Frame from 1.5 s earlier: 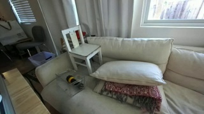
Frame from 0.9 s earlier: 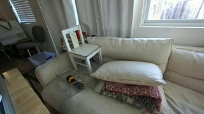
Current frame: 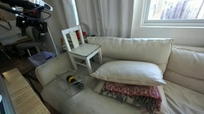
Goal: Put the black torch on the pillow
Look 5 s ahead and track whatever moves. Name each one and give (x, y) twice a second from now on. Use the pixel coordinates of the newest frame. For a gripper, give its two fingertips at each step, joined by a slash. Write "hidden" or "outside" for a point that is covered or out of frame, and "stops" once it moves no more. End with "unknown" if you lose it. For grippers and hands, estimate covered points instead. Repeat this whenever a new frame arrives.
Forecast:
gripper: (41, 39)/(25, 36) (41, 41)/(26, 38) (56, 54)/(42, 53) (58, 54)/(46, 53) (58, 55)/(46, 55) (65, 65)/(54, 66) (69, 72)/(60, 74) (72, 74)/(63, 77) (74, 76)/(65, 80) (75, 77)/(66, 81) (74, 78)/(65, 81)

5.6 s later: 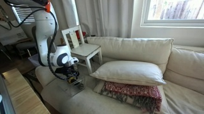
gripper: (77, 78)/(68, 78) (78, 81)/(71, 78) (77, 84)/(71, 81) (73, 88)/(67, 85) (75, 84)/(68, 81) (77, 80)/(71, 77) (76, 83)/(72, 77) (76, 83)/(73, 77) (75, 85)/(74, 78) (75, 86)/(75, 78) (75, 85)/(76, 79)

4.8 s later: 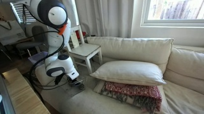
black and yellow torch: (75, 83) (76, 82) (76, 82) (76, 82) (75, 80) (73, 79) (72, 80) stops
gripper: (74, 86)/(76, 79) (75, 85)/(77, 79) (75, 83)/(77, 79) (75, 83)/(77, 79) (73, 82)/(75, 78) (72, 79)/(74, 75) (71, 79)/(74, 74) (69, 80)/(72, 72) (71, 82)/(73, 77) (70, 84)/(73, 77) (71, 87)/(73, 81)

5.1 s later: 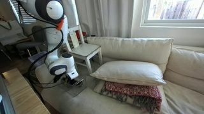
black and yellow torch: (72, 82) (72, 82) (73, 81) (73, 76) (72, 68) (73, 62) (74, 61) (93, 51) (109, 50) (111, 58) (114, 64)
clear plastic box: (72, 83) (72, 83) (74, 82) (74, 81) (76, 80) (78, 82) stops
gripper: (71, 88)/(73, 81) (73, 86)/(74, 82) (75, 86)/(76, 84) (75, 80)/(76, 79) (74, 73)/(74, 72) (77, 65)/(77, 65) (77, 65)/(77, 65) (97, 54)/(97, 54) (112, 54)/(112, 53) (113, 60)/(113, 56) (111, 67)/(112, 59)

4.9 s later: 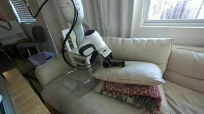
clear plastic box: (78, 82) (78, 82) (78, 82) (78, 82) (78, 82) (78, 82) (78, 82) (78, 83) (77, 81) (75, 79) (73, 76)
gripper: (111, 66)/(112, 59) (109, 67)/(109, 59) (96, 64)/(95, 57) (84, 71)/(82, 63) (85, 73)/(82, 66) (86, 79)/(80, 74) (89, 82)/(81, 79) (89, 86)/(82, 83) (87, 87)/(84, 86) (86, 87)/(85, 86) (83, 82)/(83, 82)

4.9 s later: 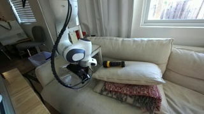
clear plastic box: (74, 78) (70, 67) (67, 57) (72, 49) (76, 44) (80, 46) (83, 46) (82, 44) (82, 44) stops
gripper: (83, 83)/(83, 83) (80, 77)/(79, 77) (76, 63)/(76, 63) (77, 53)/(77, 53) (79, 49)/(79, 49) (84, 52)/(83, 52) (86, 50)/(86, 50) (85, 48)/(85, 47) (85, 48)/(85, 48) (87, 44)/(85, 42) (86, 38)/(82, 35)

